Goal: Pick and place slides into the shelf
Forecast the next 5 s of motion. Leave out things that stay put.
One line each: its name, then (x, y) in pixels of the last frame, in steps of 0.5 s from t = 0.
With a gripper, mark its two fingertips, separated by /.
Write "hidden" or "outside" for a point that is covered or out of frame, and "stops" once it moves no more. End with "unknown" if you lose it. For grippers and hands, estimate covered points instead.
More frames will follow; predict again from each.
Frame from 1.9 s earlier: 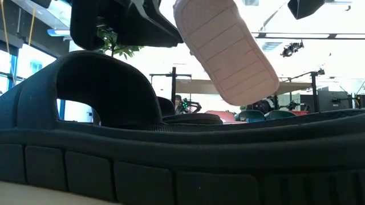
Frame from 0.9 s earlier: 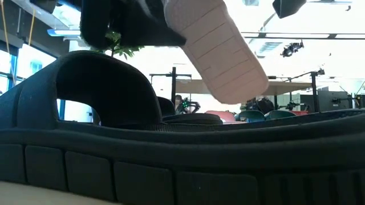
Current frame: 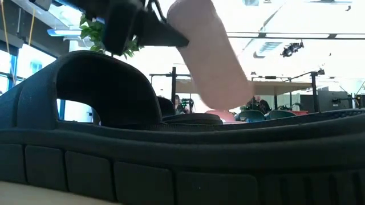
pink slide sandal: (209, 52) (204, 57) (201, 62) (201, 63) (198, 65) (197, 65) (202, 71) (206, 77) (208, 80) (209, 81) (210, 78)
robot's left gripper: (190, 37)/(190, 39) (187, 42)/(187, 44) (184, 47)/(184, 50) (183, 48)/(183, 51) (182, 51)/(181, 53) (183, 51)/(183, 54) (197, 60)/(196, 63) (197, 64)/(197, 67) (198, 63)/(198, 66) (198, 64)/(198, 67) (201, 64)/(198, 74)
robot's right gripper: outside outside outside (257, 33)/(256, 24) outside (253, 8)/(249, 1) outside (229, 44)/(224, 27) (216, 57)/(216, 40) (208, 55)/(208, 46) (212, 53)/(212, 51)

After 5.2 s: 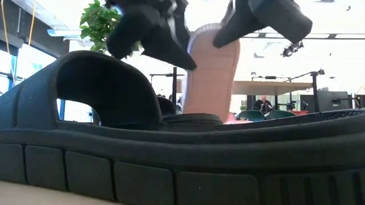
pink slide sandal: (210, 74) (226, 56) (214, 83) (208, 81) (206, 85) (204, 88) (203, 90) (201, 90) (201, 93) (201, 93) (202, 89)
robot's left gripper: (198, 56)/(193, 65) (169, 35)/(158, 40) (163, 35)/(153, 40) (162, 36)/(152, 41) (162, 36)/(152, 41) (159, 38)/(150, 45) (160, 38)/(151, 44) (161, 36)/(153, 43) (154, 40)/(146, 49) (151, 43)/(142, 52) (149, 49)/(140, 56)
robot's right gripper: (218, 42)/(218, 40) (235, 26)/(235, 24) (222, 67)/(222, 65) (215, 70)/(215, 68) (212, 76)/(213, 74) (209, 79)/(210, 77) (209, 79)/(210, 78) (201, 76)/(201, 75) (190, 67)/(191, 67) (192, 72)/(193, 72) (196, 57)/(197, 55)

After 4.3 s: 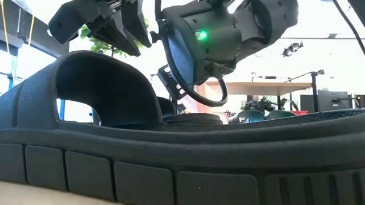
pink slide sandal: (201, 94) (201, 91) (202, 87) (202, 84) (214, 91) (221, 95) (215, 90) (210, 94) (209, 95) (212, 97) (208, 98)
black slide sandal: (174, 140) (174, 140) (174, 140) (174, 140) (168, 139) stops
black slide sandal: (160, 117) (160, 117) (160, 117) (160, 117) (150, 118) (137, 118) (121, 118) stops
robot's left gripper: (151, 43)/(142, 52) (150, 44)/(141, 52) (163, 53)/(156, 59) (176, 66)/(166, 76) (184, 87)/(174, 101) (153, 110)/(141, 123) (143, 97)/(132, 111) (167, 83)/(158, 98) (187, 68)/(179, 84) (192, 74)/(184, 90) (202, 69)/(197, 85)
robot's right gripper: (190, 71)/(191, 70) (193, 64)/(194, 62) (204, 60)/(204, 59) (205, 74)/(205, 72) (220, 84)/(220, 82) (225, 83)/(225, 81) (218, 77)/(217, 75) (211, 81)/(211, 80) (212, 83)/(212, 81) (212, 84)/(212, 82) (208, 79)/(208, 78)

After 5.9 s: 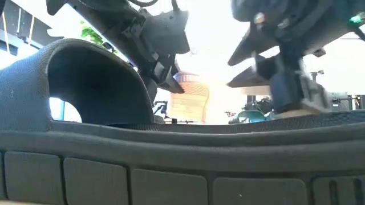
pink slide sandal: (190, 98) (189, 99) (193, 97) (189, 96) (186, 101) (185, 106) (183, 109) (184, 112) stops
robot's left gripper: (185, 82)/(184, 86) (185, 85)/(183, 89) (184, 87)/(182, 90) (182, 88)/(179, 91) (177, 97)/(175, 100) (176, 103)/(173, 105) (175, 106)/(172, 108) (181, 107)/(173, 114) (189, 106)/(174, 120) (182, 112)/(164, 126) (173, 117)/(156, 131)
robot's right gripper: (229, 83)/(228, 65) (286, 92)/(281, 74) (295, 93)/(290, 75) (295, 93)/(290, 75) (302, 106)/(298, 89) (281, 99)/(285, 87) (277, 107)/(281, 96) (277, 109)/(281, 98) (278, 110)/(282, 98) (271, 86)/(275, 76) (260, 63)/(263, 53)

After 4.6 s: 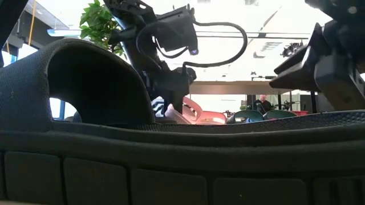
robot's left gripper: (180, 114)/(162, 128) (172, 117)/(155, 131) (170, 111)/(154, 126) (174, 99)/(161, 113) (172, 95)/(160, 108) (174, 99)/(162, 111) (178, 99)/(169, 112) (183, 104)/(176, 119) (180, 111)/(173, 126) (183, 110)/(176, 125) (184, 110)/(176, 125)
robot's right gripper: (269, 82)/(274, 72) (259, 63)/(261, 54) (253, 40)/(245, 40) (233, 34)/(233, 35) (233, 88)/(233, 88) (221, 107)/(221, 107) (218, 120)/(218, 120) (224, 126)/(224, 126) (227, 133)/(227, 133) (222, 114)/(222, 114) (222, 116)/(222, 112)

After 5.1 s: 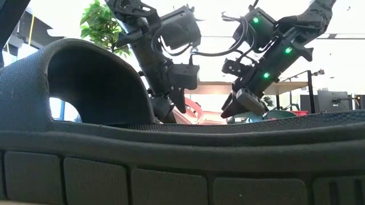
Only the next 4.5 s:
pink slide sandal: (182, 113) (182, 113) (182, 113) (183, 113) (187, 112) (191, 111) (192, 111) stops
wooden shelf with black frame: (238, 99) (238, 99) (238, 99) (240, 99) (244, 99) (249, 99) stops
robot's left gripper: (184, 111)/(176, 125) (184, 111)/(176, 125) (184, 110)/(177, 125) (184, 110)/(177, 125) (186, 109)/(179, 124) (187, 105)/(183, 120) (188, 108)/(183, 122) (192, 109)/(183, 123) (188, 94)/(174, 105) (182, 97)/(172, 105)
robot's right gripper: (222, 117)/(222, 110) (220, 121)/(221, 114) (219, 129)/(219, 122) (219, 131)/(219, 129) (229, 132)/(229, 132) (239, 130)/(239, 130) (238, 131)/(238, 131) stops

